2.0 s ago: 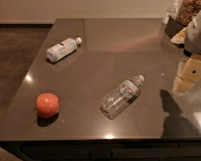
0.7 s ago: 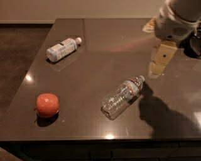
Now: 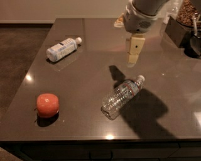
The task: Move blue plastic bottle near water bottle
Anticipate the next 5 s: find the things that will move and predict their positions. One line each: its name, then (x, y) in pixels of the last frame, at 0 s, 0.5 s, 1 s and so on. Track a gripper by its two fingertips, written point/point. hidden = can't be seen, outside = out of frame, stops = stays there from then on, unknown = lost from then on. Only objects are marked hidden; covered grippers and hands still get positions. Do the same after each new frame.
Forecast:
robot gripper: (115, 25)/(130, 66) (98, 24)/(117, 62) (84, 23)/(107, 59) (71, 24)/(100, 56) (59, 25)/(93, 53) (60, 28)/(95, 51) (59, 27)/(94, 50) (58, 26)/(91, 49) (55, 28)/(86, 50) (51, 31)/(82, 52) (49, 36)/(79, 56)

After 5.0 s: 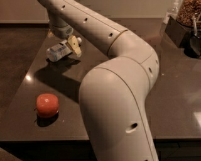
blue-labeled plastic bottle: (63, 50) (63, 50) (63, 50) (64, 50) (66, 49) (70, 49) (73, 48) (79, 53) (85, 58) (90, 64) (95, 69)
robot gripper: (49, 36)/(79, 56) (49, 40)/(75, 56) (54, 45)/(68, 54) (55, 45)/(69, 53) (57, 44)/(71, 52) (61, 44)/(75, 52) (64, 43)/(79, 52) (71, 49)/(86, 57) (77, 54)/(93, 62) (83, 60)/(99, 67) (89, 66)/(105, 72)

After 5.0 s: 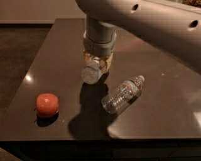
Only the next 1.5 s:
blue-labeled plastic bottle: (95, 69) (100, 69) (103, 69) (105, 69)
robot gripper: (89, 66)/(105, 72) (92, 68)/(109, 72) (95, 69)/(112, 72) (96, 69)/(114, 72)

